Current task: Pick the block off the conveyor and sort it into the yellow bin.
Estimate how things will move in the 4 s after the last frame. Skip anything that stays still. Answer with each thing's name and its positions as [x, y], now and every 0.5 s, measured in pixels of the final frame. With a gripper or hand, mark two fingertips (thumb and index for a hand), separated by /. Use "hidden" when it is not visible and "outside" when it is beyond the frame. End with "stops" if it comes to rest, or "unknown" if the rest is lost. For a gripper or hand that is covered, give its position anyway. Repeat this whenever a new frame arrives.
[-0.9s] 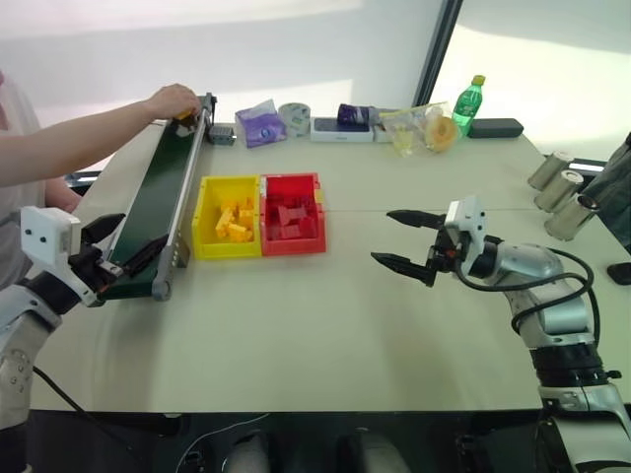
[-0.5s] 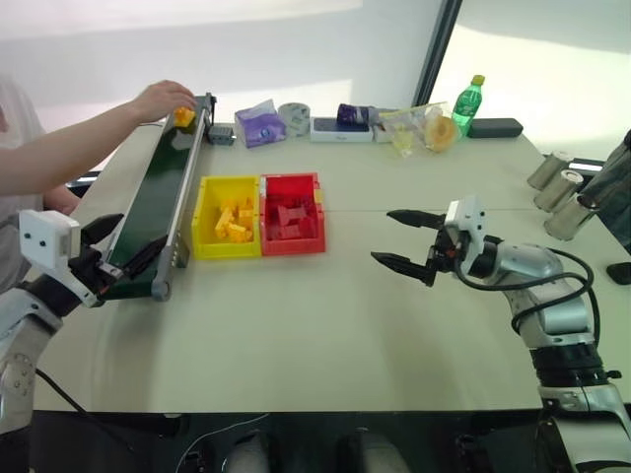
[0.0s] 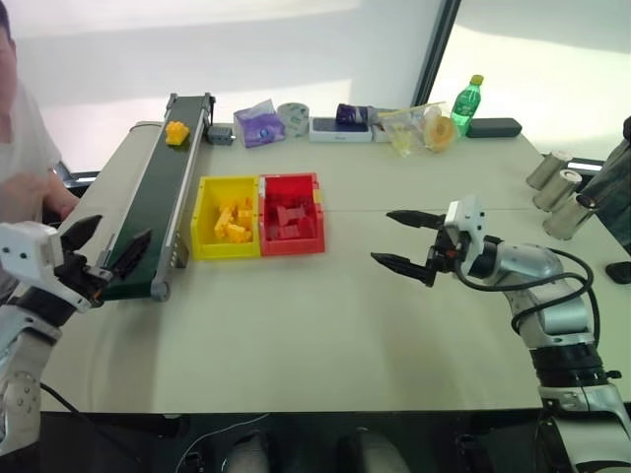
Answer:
yellow toy block: [176, 133] [172, 152] [165, 173] [157, 198] [142, 227] [137, 245] [167, 201] [213, 204] [227, 210]
left gripper: [103, 215]/[152, 229] [60, 248]/[118, 251] [55, 251]/[115, 253] [85, 231]/[139, 234] [115, 218]/[162, 221] [122, 236]/[155, 238] [154, 194]/[187, 193] [203, 190]/[234, 187] [174, 190]/[215, 197]
person's hand on the right: outside outside outside outside outside [607, 140]/[598, 136] [550, 159]/[542, 175] [553, 167]/[544, 190] [544, 167]/[536, 187]

